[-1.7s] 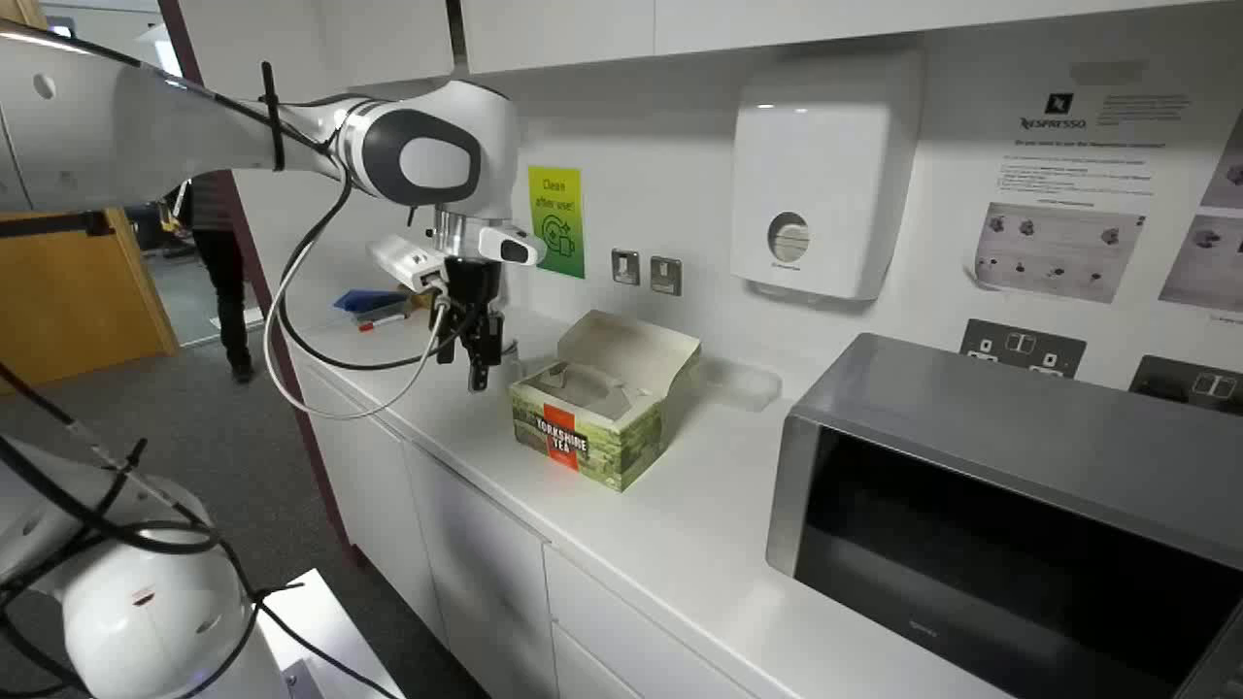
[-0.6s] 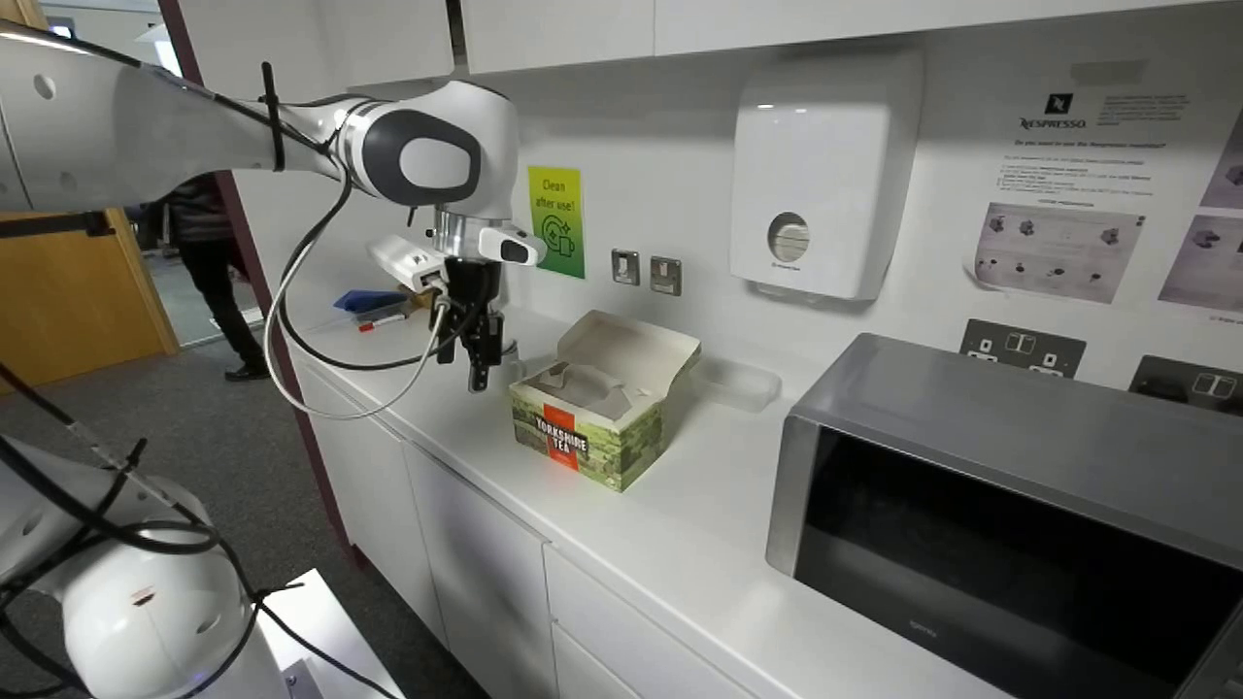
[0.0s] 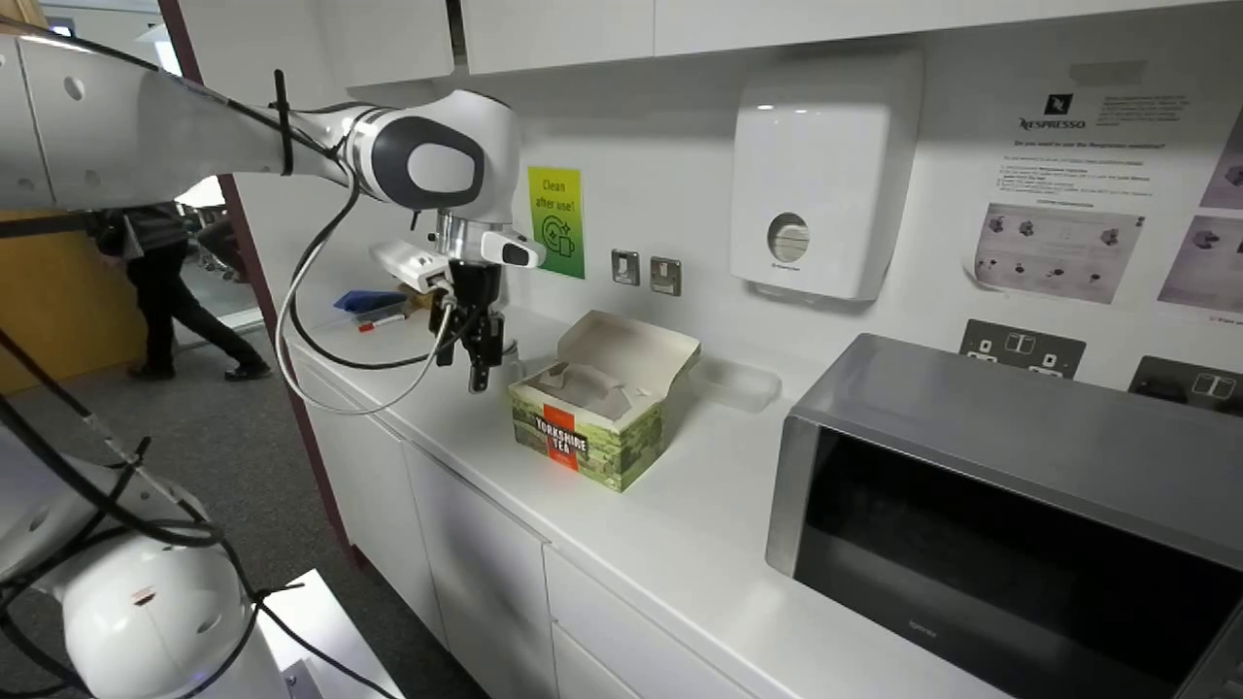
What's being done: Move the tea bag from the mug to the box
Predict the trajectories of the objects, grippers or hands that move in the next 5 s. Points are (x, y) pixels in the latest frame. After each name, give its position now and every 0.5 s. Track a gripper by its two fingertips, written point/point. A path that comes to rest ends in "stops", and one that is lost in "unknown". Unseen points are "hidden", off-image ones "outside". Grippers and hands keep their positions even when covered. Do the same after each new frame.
gripper: (480, 393)/(448, 368) (482, 376)/(444, 360) (482, 364)/(442, 354) (483, 364)/(443, 354) (504, 350)/(465, 342) (509, 356)/(468, 349) (509, 348)/(467, 348) (509, 346)/(467, 347) (512, 349)/(469, 350) (519, 343)/(476, 346) (526, 351)/(485, 353)

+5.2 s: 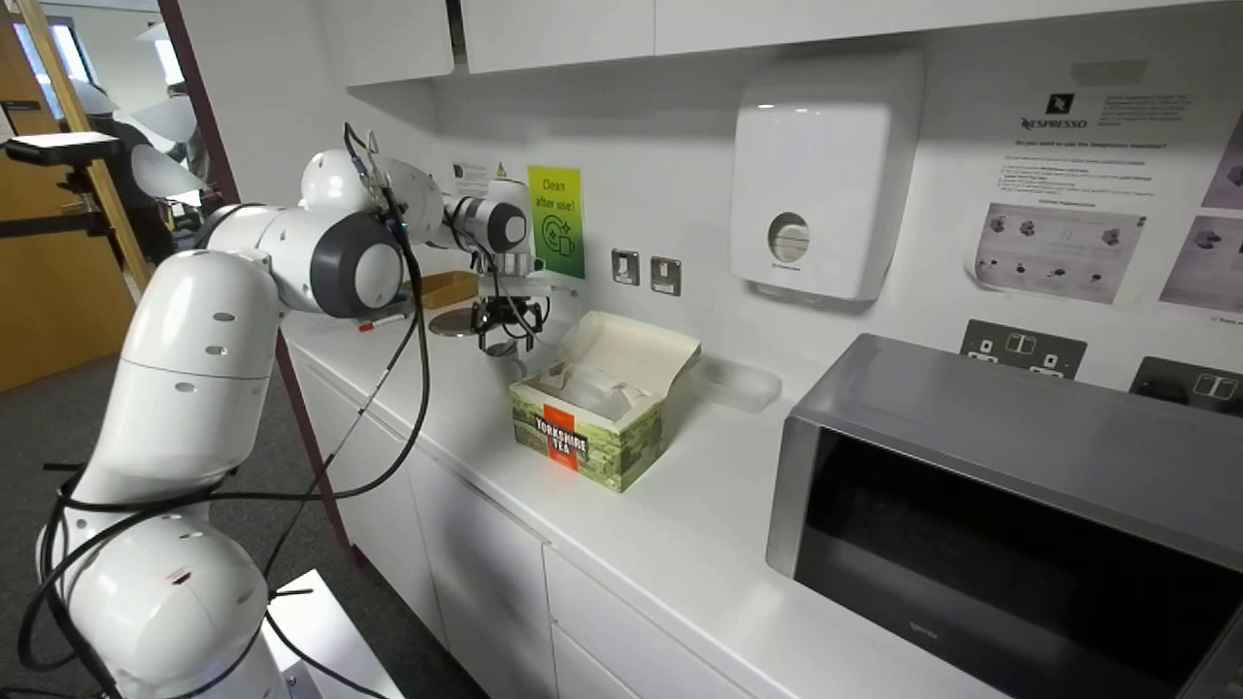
gripper: (527, 351)/(486, 352) (525, 347)/(485, 348) (526, 339)/(487, 340) (526, 338)/(486, 339) (526, 342)/(487, 342) (522, 347)/(492, 347) (521, 347)/(493, 346) (517, 346)/(499, 345) (508, 346)/(508, 346) (507, 343)/(507, 343) (496, 330)/(496, 330)

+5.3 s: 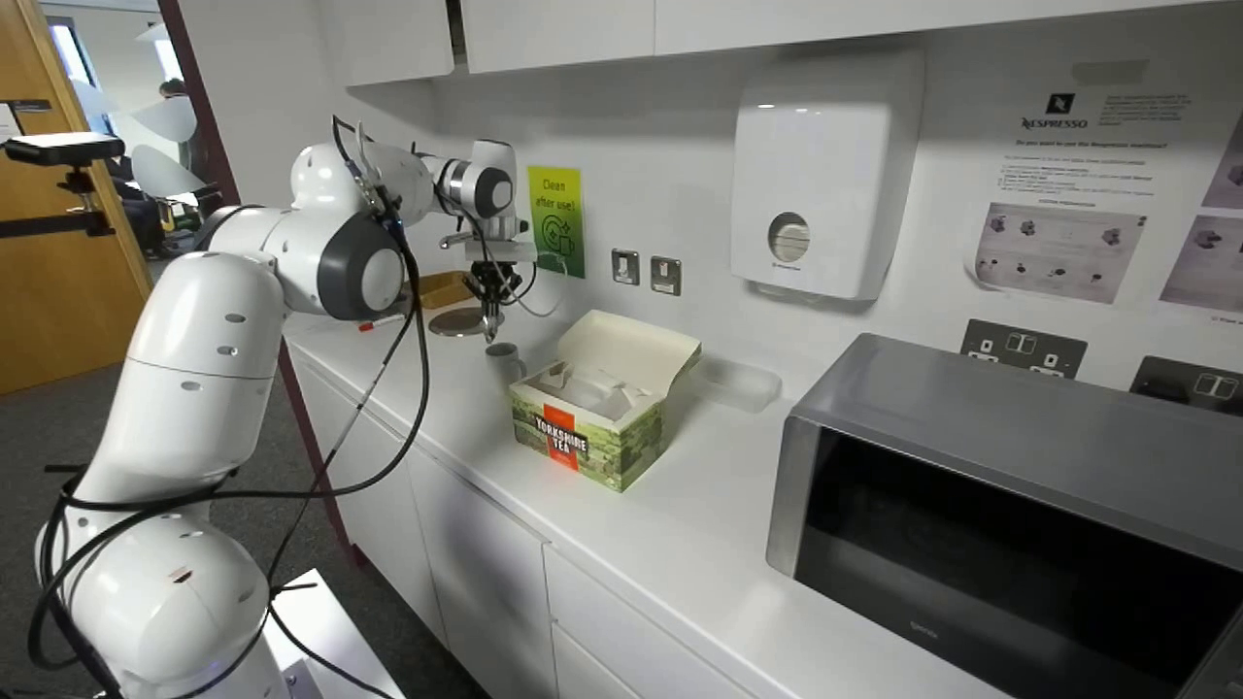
tea bag: (491, 332) (492, 309) (500, 298) (498, 311) (515, 326) (537, 341) (561, 351) (586, 360) (596, 377) (589, 374) (575, 370)
gripper: (493, 318)/(492, 318) (493, 289)/(493, 289) (505, 289)/(504, 289) (504, 300)/(503, 300) (518, 323)/(517, 322) (542, 331)/(541, 331) (577, 336)/(577, 336) (598, 348)/(597, 348) (599, 365)/(599, 365) (595, 367)/(595, 367) (576, 355)/(575, 355)

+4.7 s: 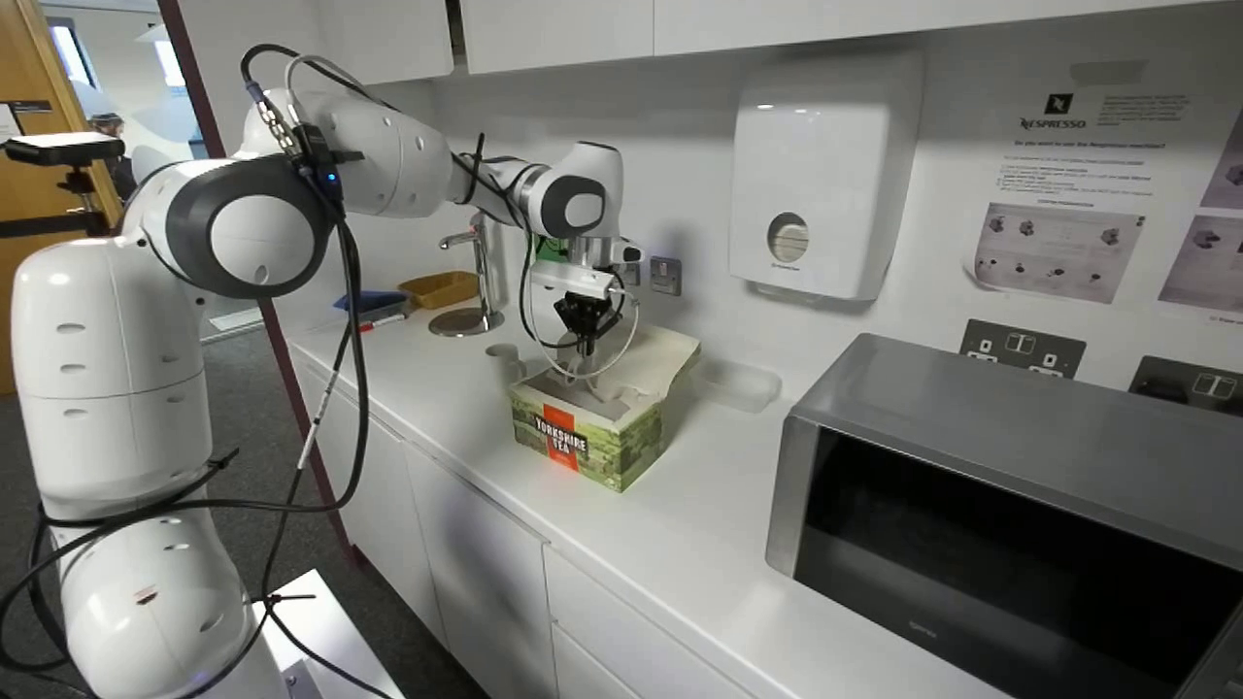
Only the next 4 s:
gripper: (587, 358)/(586, 358) (571, 364)/(570, 364) (572, 375)/(571, 374) (572, 375)/(571, 375) (575, 378)/(574, 378) (582, 377)/(581, 376) (594, 379)/(569, 370) (567, 346)/(525, 336) (498, 312)/(453, 309)

